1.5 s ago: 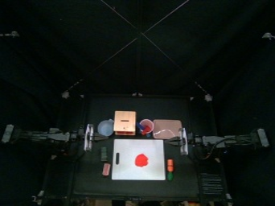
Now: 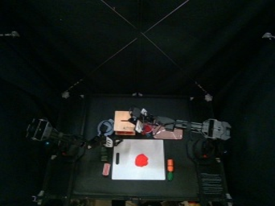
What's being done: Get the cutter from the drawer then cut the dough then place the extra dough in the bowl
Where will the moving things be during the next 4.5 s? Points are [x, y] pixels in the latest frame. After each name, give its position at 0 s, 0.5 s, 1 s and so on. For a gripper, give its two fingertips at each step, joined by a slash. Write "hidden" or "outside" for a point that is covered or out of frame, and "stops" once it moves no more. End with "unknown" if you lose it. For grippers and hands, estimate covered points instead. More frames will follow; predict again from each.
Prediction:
red-fronted wooden drawer: [125, 128] [125, 128] [125, 128] [125, 128] [125, 128] [125, 131] [124, 134] [125, 136] stops
left gripper: [123, 139]/[122, 141] [124, 137]/[124, 140] [125, 135]/[125, 139] [127, 135]/[126, 138] [126, 136]/[126, 137] [125, 138]/[125, 139] [125, 141]/[125, 142] [126, 142]/[126, 144] [126, 143]/[127, 145] [126, 143]/[128, 146]
right gripper: [135, 131]/[135, 129] [132, 128]/[132, 127] [130, 125]/[130, 124] [129, 124]/[129, 123] [129, 124]/[129, 123] [129, 125]/[129, 123] [129, 125]/[129, 123] [127, 127]/[127, 125] [125, 128]/[125, 127] [123, 130]/[124, 128]

